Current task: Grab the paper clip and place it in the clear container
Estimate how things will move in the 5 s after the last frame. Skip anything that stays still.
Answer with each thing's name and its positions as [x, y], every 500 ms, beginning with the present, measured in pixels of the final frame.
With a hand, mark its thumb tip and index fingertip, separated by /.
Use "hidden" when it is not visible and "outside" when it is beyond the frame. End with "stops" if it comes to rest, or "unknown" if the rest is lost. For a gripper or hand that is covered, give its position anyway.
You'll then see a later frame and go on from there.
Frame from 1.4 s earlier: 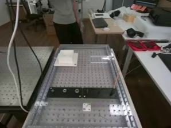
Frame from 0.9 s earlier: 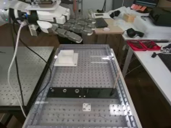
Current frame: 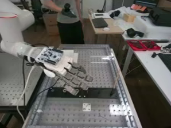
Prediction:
white and grey robot hand: [75, 72]/[85, 73] [78, 81]/[87, 81] [80, 89]/[89, 89] [83, 95]/[91, 95] [88, 97]/[95, 94] [90, 99]/[96, 97] [89, 102]/[94, 100] [89, 102]/[93, 101] [90, 95]/[94, 93] [90, 82]/[94, 80] [90, 65]/[95, 63]
human hand, black glove on the left: [73, 14]/[76, 17] [75, 16]/[78, 19] [77, 19]/[79, 22] [78, 21]/[81, 24] [79, 23]/[81, 25] [79, 23]/[81, 25] [79, 24]/[81, 26] [79, 25]/[81, 26] [79, 21]/[81, 22] [79, 14]/[81, 15] [80, 9]/[81, 9]
human hand, bare on the right: [81, 25]/[83, 29] outside outside outside outside outside outside outside outside outside [77, 24]/[79, 26]

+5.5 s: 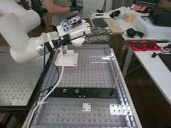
white and grey robot hand: [90, 33]/[95, 31] [100, 42]/[104, 40] [103, 45]/[107, 44] [104, 48]/[108, 47] [105, 50]/[111, 49] [103, 44]/[114, 42] [98, 31]/[110, 28] [92, 27]/[104, 24] [89, 26]/[101, 23] [87, 25]/[98, 23] [86, 25]/[98, 22]
human hand, black glove on the left: [80, 7]/[82, 8] [83, 11]/[85, 12] [85, 12]/[87, 13] [86, 13]/[88, 14] [86, 12]/[88, 13] [84, 7]/[87, 8] [81, 1]/[85, 3] outside outside outside outside
human hand, bare on the right: outside [77, 24]/[78, 27] [78, 24]/[79, 26] [78, 24]/[79, 26] [79, 24]/[80, 26] [84, 20]/[86, 22] [90, 14]/[93, 15] outside outside outside outside

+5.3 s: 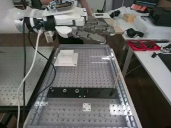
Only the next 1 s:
white and grey robot hand: [85, 25]/[97, 22] [82, 25]/[98, 22] [81, 24]/[102, 19]

